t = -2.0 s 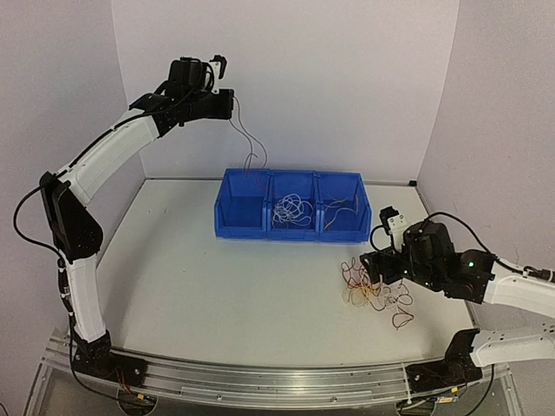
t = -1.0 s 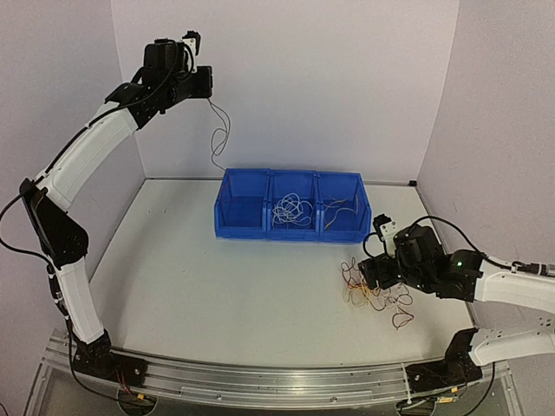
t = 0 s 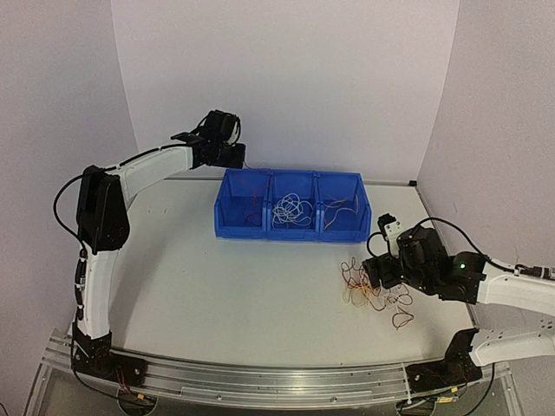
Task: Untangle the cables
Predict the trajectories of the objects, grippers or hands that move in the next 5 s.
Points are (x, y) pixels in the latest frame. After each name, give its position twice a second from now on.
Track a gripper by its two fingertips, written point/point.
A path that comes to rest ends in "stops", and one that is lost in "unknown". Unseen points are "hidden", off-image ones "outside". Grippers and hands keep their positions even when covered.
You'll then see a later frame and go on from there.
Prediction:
red cable: (253, 192) (247, 201) (246, 206) (245, 209) stops
red cable: (358, 280) (358, 280) (358, 280) (358, 280) (358, 280) (358, 280) (358, 280) (358, 280) (346, 281) (314, 295) (310, 292)
red cable: (391, 302) (391, 302) (391, 302) (391, 302) (391, 302) (391, 302) (391, 302) (391, 302) (383, 303) (361, 308) (356, 308)
yellow cable: (361, 292) (361, 292) (361, 292) (361, 292) (361, 292) (361, 292) (361, 292) (361, 292) (349, 294) (321, 305) (317, 300)
white cable: (379, 294) (379, 294) (379, 294) (379, 294) (379, 294) (379, 294) (379, 294) (378, 295) (369, 300) (343, 307) (341, 303)
robot's left gripper: (234, 157)/(234, 157) (215, 177)/(215, 177) (236, 185)/(236, 185) (248, 189)/(248, 189) (246, 188)/(252, 188) (239, 174)/(259, 176) (237, 152)/(271, 156) (221, 183)/(255, 183) (238, 230)/(268, 226) (280, 268)/(306, 262) (276, 284)/(300, 275)
robot's right gripper: (364, 264)/(395, 251) (365, 264)/(396, 251) (366, 269)/(396, 257) (367, 270)/(398, 258) (369, 269)/(400, 257) (370, 267)/(401, 255) (367, 277)/(400, 264) (361, 290)/(390, 283) (353, 295)/(357, 294) (325, 305)/(327, 304) (323, 301)/(325, 300)

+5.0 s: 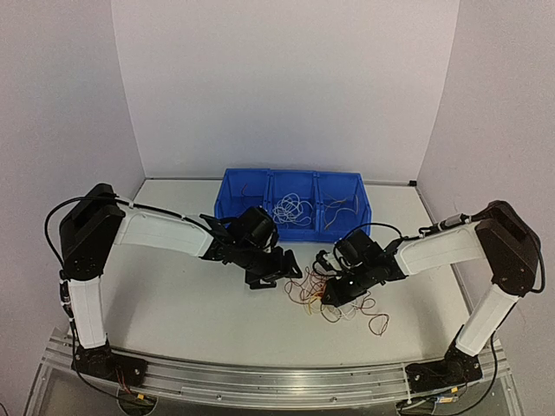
red cable: (310, 292) (310, 292) (310, 292) (310, 290) (309, 277) (257, 217) (234, 193) (197, 180) (159, 171) (217, 176) (223, 152)
red cable: (356, 308) (356, 308) (356, 308) (358, 307) (362, 305) (361, 300) (366, 300) (377, 297) (383, 296) stops
yellow cable: (317, 300) (316, 300) (315, 300) (317, 299) (325, 297) (332, 289) (334, 297) (327, 281) (320, 283) stops
white cable: (341, 303) (340, 303) (340, 303) (342, 303) (348, 302) (351, 294) (361, 301) (377, 299) stops
robot's left gripper: (276, 285)/(300, 276) (286, 291)/(300, 285) (289, 289)/(301, 284) (295, 283)/(295, 283) (261, 247)/(261, 247) (202, 152)/(202, 152) (146, 90)/(146, 90) (102, 79)/(102, 79) (161, 105)/(161, 105) (182, 97)/(182, 97) (206, 93)/(206, 93)
robot's right gripper: (323, 301)/(325, 300) (322, 300)/(324, 299) (321, 301)/(323, 300) (321, 301)/(323, 300) (336, 298)/(339, 297) (358, 296)/(367, 293) (375, 307)/(385, 304) (399, 303)/(411, 303) (391, 294)/(407, 293) (384, 285)/(409, 282) (380, 270)/(409, 265)

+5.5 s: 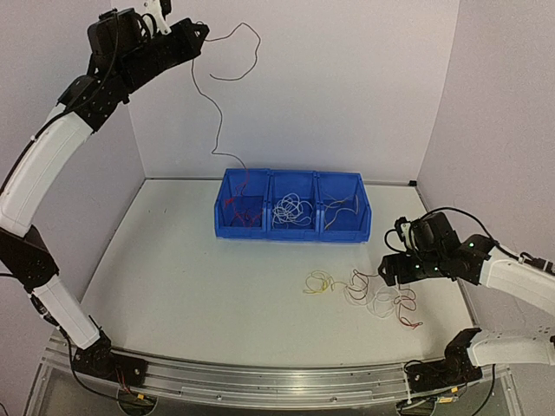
red cable: (228, 130) (220, 126) (236, 122) (246, 128) (242, 146) (241, 164) (240, 181) (240, 197) (242, 204) stops
robot's left gripper: (208, 30)/(208, 30) (212, 17)/(212, 17) (225, 26)/(225, 26) (231, 37)/(231, 37) (235, 66)/(235, 66) (237, 113)/(237, 113) (231, 143)/(231, 143) (233, 176)/(233, 176) (239, 189)/(239, 189) (237, 183)/(250, 181) (229, 159)/(260, 154)

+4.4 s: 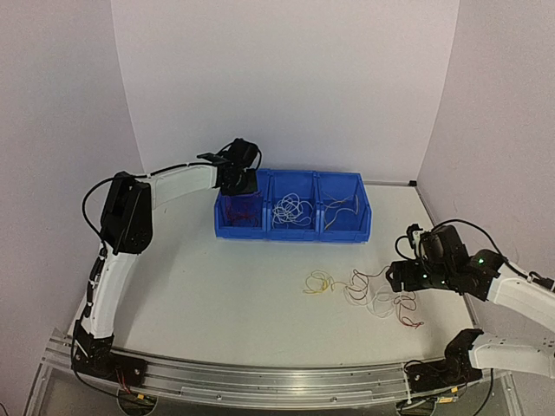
red cable: (387, 296) (387, 296) (387, 296) (387, 296) (387, 296) (381, 294) (372, 291) (367, 289) (365, 289) (365, 289) (351, 287)
yellow cable: (320, 283) (320, 283) (320, 283) (320, 283) (321, 287) (318, 247) (318, 208) (320, 195) (320, 193) (323, 197) (350, 197)
white cable: (375, 299) (375, 299) (375, 299) (375, 299) (375, 299) (357, 285) (347, 268) (344, 264) (336, 267) (332, 268) (307, 269)
robot's left gripper: (238, 187)/(247, 186) (232, 172)/(258, 169) (228, 148)/(262, 143) (206, 210)/(242, 206) (207, 240)/(241, 235) (204, 250)/(237, 244) (212, 250)/(244, 245) (280, 273)/(306, 280) (312, 250)/(330, 260) (322, 254)/(323, 254) (275, 260)/(275, 260)
robot's right gripper: (388, 274)/(417, 270) (386, 276)/(415, 272) (362, 273)/(387, 266) (321, 284)/(343, 272) (323, 284)/(327, 283) (317, 245)/(317, 245) (324, 187)/(325, 187) (317, 188)/(317, 188) (320, 185)/(320, 185) (320, 186)/(320, 186) (363, 185)/(364, 185)

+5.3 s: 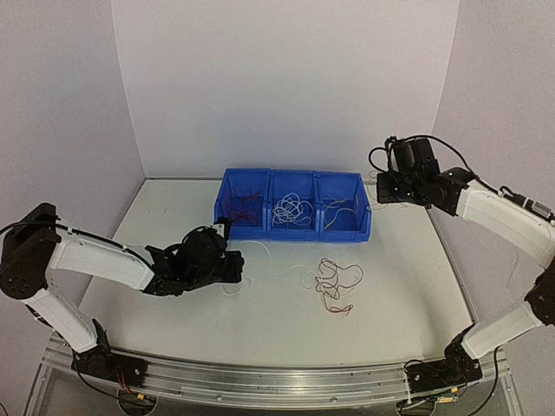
red cable: (336, 285) (327, 283) (327, 283) (327, 283) (326, 284) (323, 280) (352, 269) (398, 264) (372, 273) (363, 281) (365, 278)
yellow cable: (381, 194) (347, 198) (340, 209) (337, 212) stops
white cable: (275, 272) (278, 274) (280, 274) (281, 270) (280, 266) (274, 264) (231, 262) (162, 255) (191, 226) (242, 186) (282, 174)
robot's left gripper: (242, 261)/(242, 261) (244, 261)/(244, 261) (247, 264)/(247, 264) (251, 256)/(251, 256) (253, 251)/(253, 251) (251, 251)/(251, 251) (182, 246)/(182, 246) (154, 238)/(154, 238) (188, 193)/(188, 193) (240, 133)/(240, 133) (278, 100)/(278, 100)
robot's right gripper: (384, 185)/(385, 185) (349, 187)/(350, 187) (331, 195)/(353, 194) (326, 268)/(344, 257) (322, 298)/(338, 287) (327, 284)/(327, 284) (395, 251)/(395, 251) (414, 256)/(414, 256) (379, 272)/(379, 272) (358, 281)/(369, 282) (369, 259)/(393, 260)

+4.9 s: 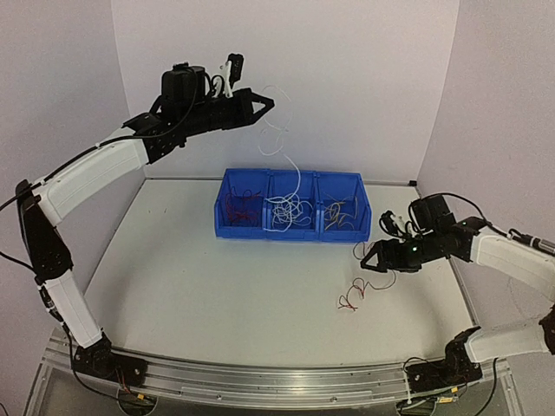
white cable: (280, 173) (289, 176) (294, 183) (294, 191) (295, 196) (295, 200) (295, 202) stops
robot's left gripper: (272, 104)/(272, 104) (290, 105)/(290, 105) (288, 133)/(288, 133) (288, 167)/(288, 167) (291, 171)/(291, 171) (291, 183)/(292, 183) (289, 186)/(298, 185) (286, 188)/(305, 187) (283, 176)/(310, 177) (273, 162)/(305, 164) (288, 230)/(321, 237)
robot's right gripper: (363, 264)/(385, 265) (378, 258)/(404, 259) (383, 261)/(410, 262) (386, 264)/(415, 266) (389, 267)/(418, 268) (390, 270)/(420, 271) (391, 270)/(420, 271) (391, 270)/(420, 272) (390, 271)/(420, 272) (390, 272)/(420, 274) (382, 274)/(412, 278)

